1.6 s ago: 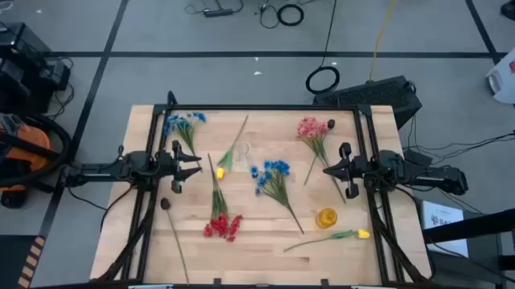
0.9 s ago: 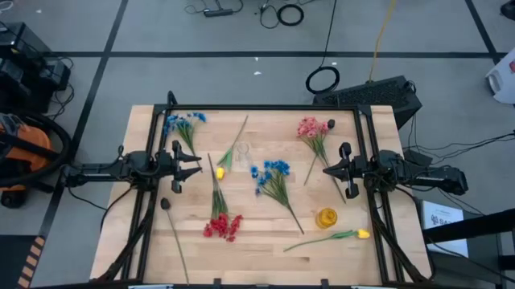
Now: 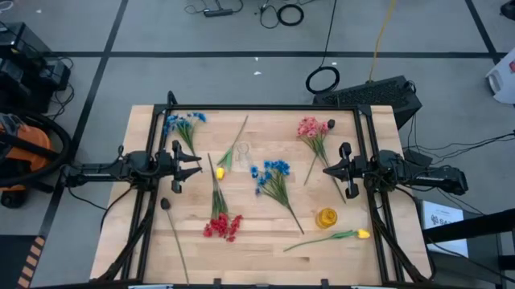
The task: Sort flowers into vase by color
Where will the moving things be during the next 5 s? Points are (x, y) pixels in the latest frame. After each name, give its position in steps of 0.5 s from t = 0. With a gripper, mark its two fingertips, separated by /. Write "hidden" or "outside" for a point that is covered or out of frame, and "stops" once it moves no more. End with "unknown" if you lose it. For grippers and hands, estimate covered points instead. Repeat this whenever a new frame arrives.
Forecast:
blue flower bunch: (274, 183) (274, 183) (274, 183) (274, 183) (274, 183) (274, 183) (274, 183) (273, 183) (269, 179) (279, 178) (304, 178)
robot's right gripper: (323, 171)/(323, 171) (323, 170)/(323, 170) (322, 157)/(322, 157) (293, 150)/(293, 150) (282, 170)/(283, 168) (282, 185)/(290, 179) (279, 197)/(289, 190) (277, 201)/(283, 195) (279, 198)/(279, 198) (280, 179)/(280, 179) (320, 184)/(320, 184)

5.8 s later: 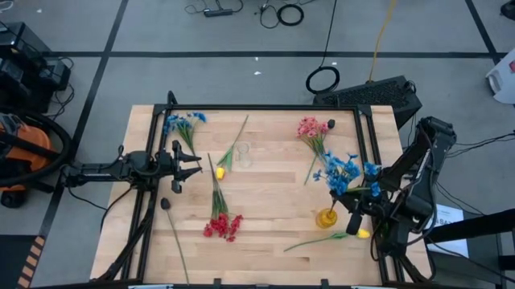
blue flower bunch: (342, 178) (340, 185) (338, 191) (331, 198) (326, 203) stops
robot's left gripper: (202, 160)/(202, 169) (202, 160)/(202, 169) (202, 160)/(202, 169) (202, 160)/(202, 169) (202, 160)/(202, 169) (202, 160)/(202, 169) (201, 160)/(201, 168) (193, 147)/(192, 155) (210, 160)/(208, 170) (213, 179)/(206, 184) (218, 185)/(210, 188)
robot's right gripper: (332, 190)/(332, 190) (328, 197)/(328, 197) (329, 202)/(329, 202) (330, 213)/(332, 208) (347, 225)/(350, 216) (352, 217)/(354, 215) (342, 219)/(342, 219) (338, 212)/(338, 212) (336, 208)/(336, 208) stops

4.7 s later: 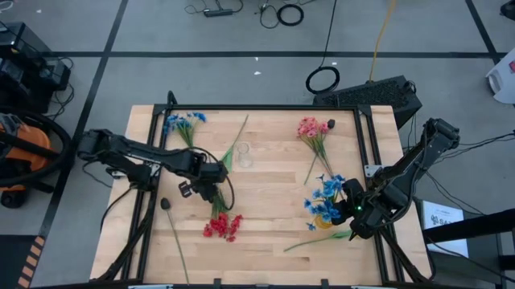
red flower bunch: (220, 213) (220, 213) (222, 213) (239, 204) (252, 187) (242, 145) (233, 103) (243, 113) (253, 123) (248, 126) (236, 127)
robot's left gripper: (216, 182)/(208, 187) (219, 186)/(212, 189) (216, 189)/(214, 190) (221, 192)/(221, 192) (234, 182)/(233, 183) (236, 132)/(236, 132) (240, 124)/(240, 124) (249, 133)/(249, 133) (249, 137)/(250, 141) (243, 134)/(246, 141) (233, 134)/(237, 141)
robot's right gripper: (335, 209)/(335, 209) (335, 209)/(335, 209) (338, 212)/(338, 212) (348, 204)/(348, 204) (353, 183)/(353, 183) stops

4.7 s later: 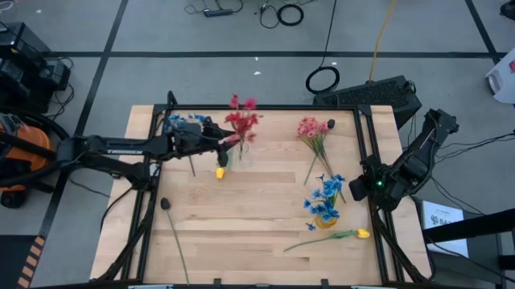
red flower bunch: (241, 126) (232, 128) (229, 129) (227, 131) stops
pink flower bunch: (316, 143) (316, 143) (316, 143) (316, 143) (316, 143) (316, 143) (316, 143) (316, 143) (316, 143) (316, 137) (317, 129)
robot's left gripper: (236, 133)/(240, 141) (232, 134)/(236, 140) (222, 139)/(227, 144) (214, 142)/(219, 147) (212, 153)/(217, 159) (209, 174)/(212, 181) (208, 186)/(211, 193) stops
robot's right gripper: (351, 182)/(351, 182) (350, 181)/(350, 181) (350, 180)/(350, 180) (348, 169)/(348, 169) (338, 151)/(338, 151) (329, 136)/(329, 136) (328, 143)/(328, 143) (324, 155)/(329, 153) (320, 159)/(329, 156) (320, 163)/(327, 160) (321, 161)/(321, 161)

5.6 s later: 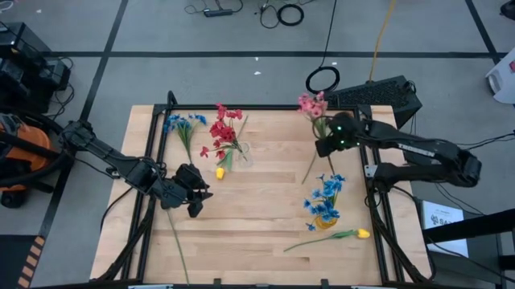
red flower bunch: (226, 134) (223, 136) (222, 137) (220, 136) (215, 135) (209, 134) (214, 134) (218, 135) stops
pink flower bunch: (317, 120) (315, 101) (299, 90) (271, 92) (253, 100) (236, 108) (235, 115) (234, 121) (244, 127) (255, 129) (256, 128)
robot's left gripper: (210, 188)/(213, 195) (208, 189)/(210, 197) (215, 187)/(215, 196) (208, 189)/(208, 199) (197, 186)/(197, 195) (196, 180)/(196, 189) (196, 179)/(196, 188) (196, 179)/(196, 188) (195, 179)/(196, 188) (196, 175)/(197, 183) (197, 170)/(199, 177)
robot's right gripper: (321, 144)/(321, 144) (310, 129)/(310, 129) (294, 116)/(294, 116) (252, 122)/(252, 122) (239, 122)/(239, 122) (234, 126)/(234, 126) (235, 134)/(235, 134) (235, 139)/(236, 137) (245, 147)/(248, 140) (272, 148)/(276, 142) (308, 141)/(312, 138)

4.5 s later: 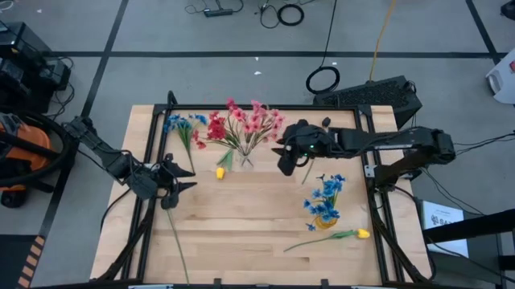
blue flower bunch: (184, 134) (184, 134) (184, 134) (184, 134) (184, 134) (184, 134) (181, 134) (181, 135) (175, 111) (192, 102) (216, 98)
robot's left gripper: (196, 175)/(197, 183) (197, 170)/(199, 177) (197, 165)/(200, 172) (196, 165)/(200, 172) (191, 154)/(196, 156) (185, 149)/(192, 149) (184, 148)/(191, 147) (184, 149)/(185, 149) (178, 130)/(179, 130) (177, 99)/(177, 100) (218, 118)/(218, 119)
robot's right gripper: (272, 148)/(276, 142) (308, 141)/(312, 138) (341, 148)/(344, 147) (341, 165)/(341, 165) (339, 166)/(339, 166) (336, 166)/(336, 166) stops

